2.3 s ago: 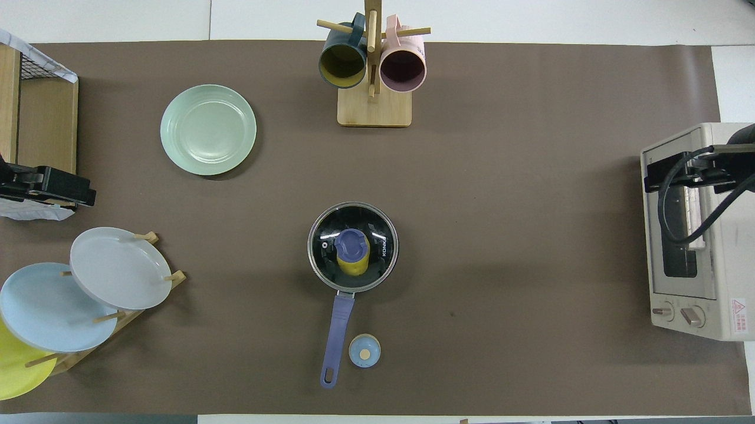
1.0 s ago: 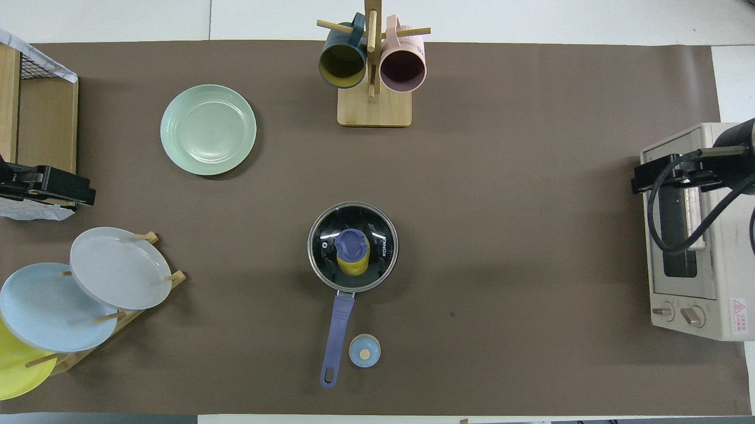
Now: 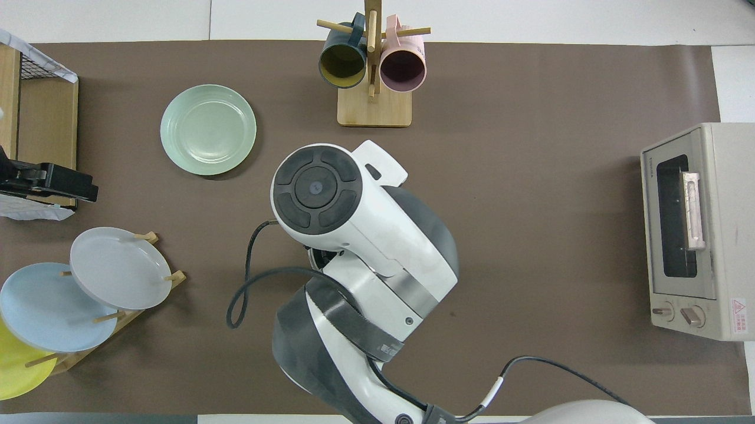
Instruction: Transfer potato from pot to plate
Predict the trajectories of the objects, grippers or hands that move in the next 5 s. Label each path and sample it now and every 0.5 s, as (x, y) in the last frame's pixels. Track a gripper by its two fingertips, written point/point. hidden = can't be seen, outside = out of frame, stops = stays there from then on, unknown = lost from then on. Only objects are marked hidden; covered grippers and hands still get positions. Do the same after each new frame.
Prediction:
glass lid with blue knob: hidden (353, 246) (353, 246) (353, 246) (354, 245) (399, 220) (482, 191) (532, 205) (540, 215) stops
robot's left gripper: (89, 191)/(23, 188) (89, 191)/(23, 188) (89, 191)/(23, 188) (89, 191)/(23, 188) (89, 191)/(23, 188) (100, 190)/(34, 185) (184, 185)/(119, 182) (285, 208)/(225, 211) (354, 222)/(305, 226) (368, 232)/(321, 232) (370, 240)/(326, 238)
robot's right gripper: (364, 228)/(312, 234) (361, 237)/(314, 244) (371, 235)/(324, 243) (367, 238)/(331, 245) (366, 238)/(336, 243) (419, 201)/(386, 207) (532, 171)/(501, 179) (555, 199)/(528, 207) (556, 206)/(529, 215) (575, 193)/(532, 205) (644, 176)/(589, 186)

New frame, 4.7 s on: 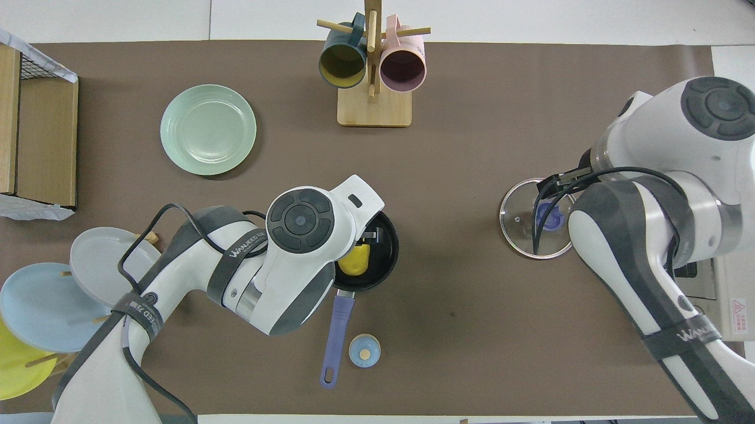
yellow potato: (353, 253) (353, 253) hidden hidden hidden (346, 239) (268, 197) (184, 151) (187, 137) (199, 128) (201, 128)
robot's left gripper: (367, 234)/(321, 234) (374, 244)/(331, 242) (375, 248)/(332, 246) (377, 252)/(336, 249) (371, 250)/(343, 249) (364, 237)/(334, 236) (269, 174)/(232, 179) (190, 131)/(157, 134) (206, 123)/(178, 124) (213, 128)/(186, 128) (215, 123)/(175, 122)
robot's right gripper: (593, 181)/(545, 193) (683, 180)/(623, 186) (708, 190)/(645, 191) (722, 193)/(658, 191) (740, 193)/(676, 187) (737, 194)/(674, 189) stops

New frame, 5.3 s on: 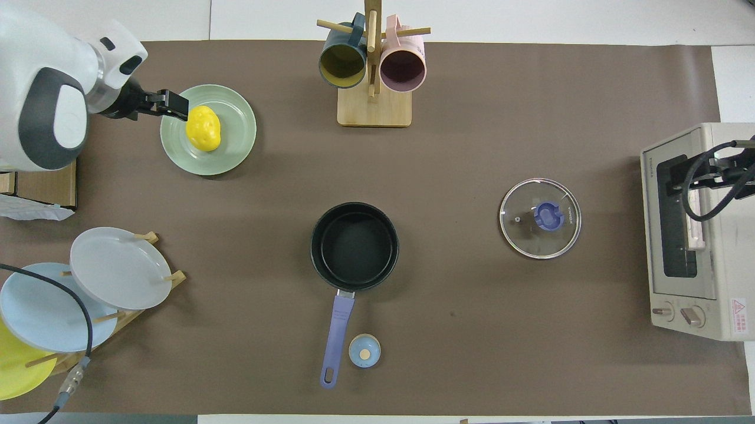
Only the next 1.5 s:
robot's left gripper: (186, 113)/(140, 112) (93, 152)/(30, 153) (86, 200)/(22, 203) (80, 202)/(14, 204)

